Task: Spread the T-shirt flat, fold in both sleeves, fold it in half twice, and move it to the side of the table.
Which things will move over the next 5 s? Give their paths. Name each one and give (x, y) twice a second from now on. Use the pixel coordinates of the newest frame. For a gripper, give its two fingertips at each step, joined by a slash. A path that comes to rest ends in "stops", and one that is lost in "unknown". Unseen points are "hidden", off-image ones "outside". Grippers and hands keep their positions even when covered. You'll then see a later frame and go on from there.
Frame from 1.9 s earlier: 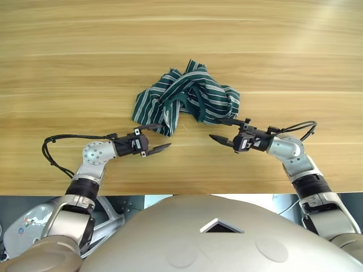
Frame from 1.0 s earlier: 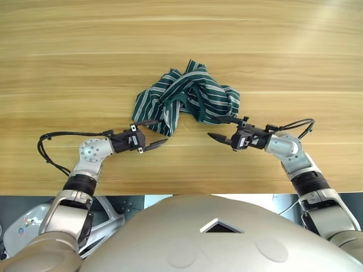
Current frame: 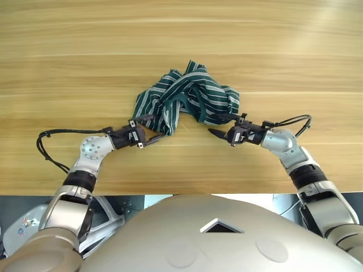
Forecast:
green striped T-shirt: (186, 97) (186, 97) (186, 97) (187, 95) (179, 37) (204, 133) hidden (196, 48) (188, 93) (180, 126) (186, 97)
left gripper: (155, 116)/(166, 134) (155, 115)/(167, 131) (155, 118)/(163, 126) (155, 116)/(157, 120) (31, 0)/(33, 2) (135, 103)/(135, 106) outside (151, 96)/(152, 99) (133, 116)/(134, 119) (131, 127)/(131, 130) (143, 119)/(143, 122)
right gripper: (213, 114)/(208, 129) (218, 108)/(212, 125) (224, 106)/(221, 116) (238, 87)/(237, 93) outside (275, 104)/(275, 108) outside (239, 67)/(238, 70) (234, 132)/(234, 136) (249, 131)/(249, 135) (237, 124)/(237, 128)

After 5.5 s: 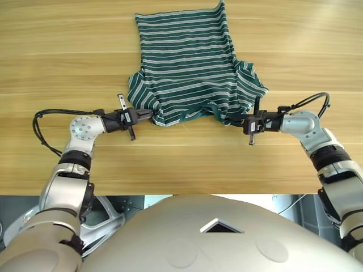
green striped T-shirt: (192, 68) (194, 92) (196, 115) (198, 122) (199, 125) (197, 118) (194, 107) (190, 97) stops
left gripper: (155, 111)/(155, 114) (144, 126)/(144, 133) (133, 141)/(133, 151) (131, 134)/(135, 151) (133, 121)/(139, 145) (135, 123)/(138, 134) (134, 114)/(135, 117) (132, 97)/(133, 100) (134, 97)/(135, 99) stops
right gripper: (225, 118)/(225, 121) (226, 142)/(229, 150) (228, 166)/(233, 179) (237, 147)/(239, 169) (247, 117)/(246, 148) (248, 113)/(247, 126) (245, 107)/(244, 109) (239, 88)/(239, 92) (233, 97)/(233, 100) (254, 91)/(249, 104) (263, 56)/(250, 84)

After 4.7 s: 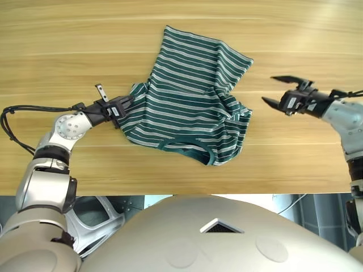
green striped T-shirt: (189, 99) (189, 99) (199, 99) (204, 100) (207, 100) (210, 101) (206, 107) (189, 108) (190, 102) (196, 84) (199, 98)
left gripper: (134, 96)/(136, 99) (134, 96)/(136, 99) (137, 95)/(138, 98) (140, 95)/(141, 98) (143, 96)/(144, 99) (145, 97)/(146, 100) (142, 107)/(143, 110) (129, 89)/(133, 95) (106, 75)/(116, 88) (116, 67)/(127, 81) (169, 117)/(171, 130)
right gripper: (270, 77)/(261, 97) (258, 43)/(242, 76) (277, 33)/(255, 71) (269, 50)/(251, 87) (254, 72)/(240, 107) (238, 94)/(229, 126) (233, 103)/(228, 137) (212, 97)/(205, 137) (202, 96)/(198, 130) (221, 62)/(211, 94) (213, 94)/(209, 126)

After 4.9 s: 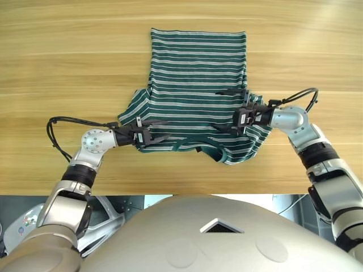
green striped T-shirt: (197, 99) (203, 94) (200, 99) (201, 105) (202, 110) (202, 115) (202, 115) (202, 115) (202, 115) (203, 115) (206, 114)
left gripper: (169, 121)/(171, 135) (167, 99)/(168, 113) (154, 116)/(157, 128) (144, 122)/(146, 135) (133, 128)/(136, 141) (125, 133)/(128, 146) (129, 130)/(130, 143) (131, 135)/(131, 140) (132, 137)/(132, 139) (137, 127)/(137, 129) (165, 123)/(165, 125)
right gripper: (215, 93)/(210, 125) (208, 96)/(204, 128) (205, 97)/(202, 130) (214, 98)/(210, 132) (223, 99)/(218, 134) (231, 99)/(225, 136) (235, 101)/(226, 138) (234, 104)/(225, 142) (233, 105)/(225, 142) (231, 105)/(223, 142) (224, 104)/(217, 141)

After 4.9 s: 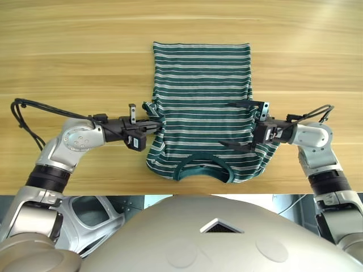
left gripper: (162, 123)/(162, 126) (178, 121)/(178, 124) (185, 127)/(185, 129) (197, 109)/(197, 123) (184, 91)/(191, 114) (168, 78)/(181, 108) (170, 80)/(182, 110) (171, 82)/(183, 112) (171, 82)/(184, 112) (174, 83)/(185, 113) (175, 84)/(187, 113)
right gripper: (225, 104)/(218, 142) (220, 103)/(215, 140) (219, 105)/(212, 142) (217, 106)/(211, 143) (262, 108)/(251, 143) (305, 112)/(289, 142) (291, 120)/(283, 142) (279, 129)/(277, 141) (275, 135)/(275, 138) (262, 128)/(262, 131) (246, 124)/(246, 126)

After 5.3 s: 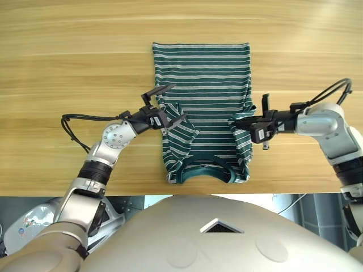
left gripper: (176, 84)/(188, 113) (175, 84)/(187, 113) (179, 87)/(190, 119) (178, 98)/(189, 132) (173, 113)/(183, 146) (169, 128)/(177, 160) (169, 129)/(177, 162) (162, 136)/(165, 170) (152, 148)/(149, 180) (160, 152)/(156, 183) (171, 153)/(166, 183)
right gripper: (233, 122)/(233, 125) (224, 126)/(224, 129) (216, 121)/(217, 134) (218, 117)/(219, 140) (227, 121)/(225, 149) (237, 126)/(232, 158) (240, 123)/(233, 157) (250, 128)/(245, 161) (262, 137)/(260, 169) (252, 145)/(253, 177) (239, 152)/(242, 184)

